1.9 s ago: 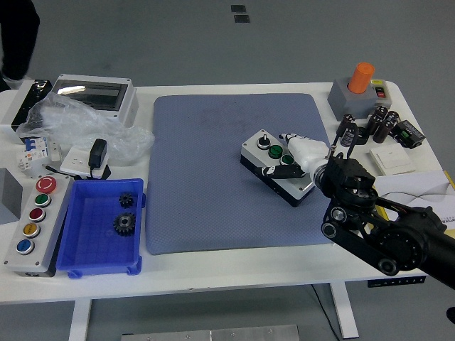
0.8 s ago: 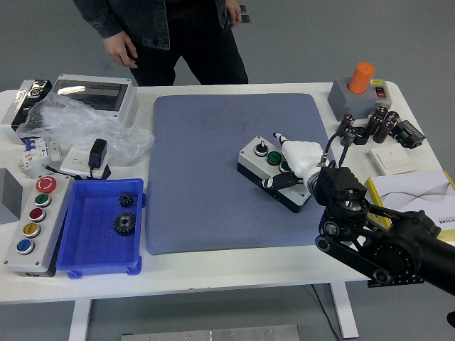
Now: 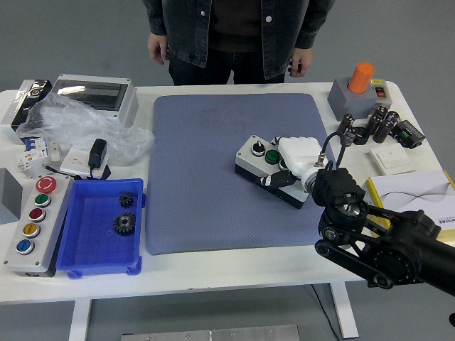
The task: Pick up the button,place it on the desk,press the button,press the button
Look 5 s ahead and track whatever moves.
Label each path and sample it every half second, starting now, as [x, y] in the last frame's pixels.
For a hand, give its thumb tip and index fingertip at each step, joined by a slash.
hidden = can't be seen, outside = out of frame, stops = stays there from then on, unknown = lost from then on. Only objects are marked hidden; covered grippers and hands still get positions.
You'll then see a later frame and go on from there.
grey four-button control box: [274, 171] [253, 160] [241, 175] [242, 182] [245, 184] [246, 183] [245, 179] stops
white and black robot hand: [256, 180]/[272, 142] [240, 175]/[245, 131] [231, 194]/[225, 150] [234, 201]/[223, 157] [237, 203]/[226, 161] [237, 202]/[227, 161] [239, 198]/[223, 155] [236, 188]/[217, 140] [266, 167]/[257, 110] [302, 158]/[303, 109] [289, 162]/[277, 148]
human hand on the left: [165, 59]/[163, 64] [170, 73]/[168, 79] stops

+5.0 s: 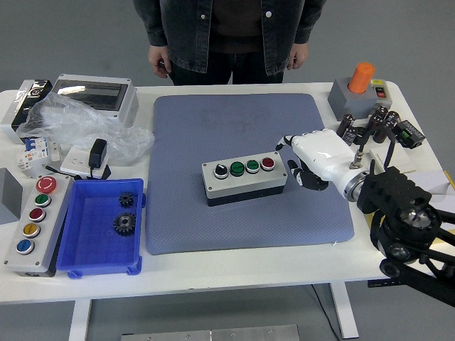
white and black robot hand: [289, 162]/[277, 148] [282, 167]/[270, 158] [279, 173]/[270, 158] [277, 168]/[266, 154] [282, 126]/[268, 112] [273, 123]/[274, 85] [273, 116]/[295, 50] [290, 100]/[318, 36] [326, 74]/[365, 9] [351, 74]/[396, 17] [348, 82]/[391, 27]
human hand on the left: [170, 72]/[167, 77] [171, 73]/[167, 78] [170, 64]/[167, 69] [166, 40]/[165, 44] [117, 11]/[112, 16] [14, 48]/[9, 55] outside outside outside outside outside
human hand on the right: [289, 67]/[292, 70] [289, 67]/[292, 70] [288, 66]/[292, 68] [286, 63]/[291, 65] [221, 53]/[227, 57] outside outside outside outside outside outside

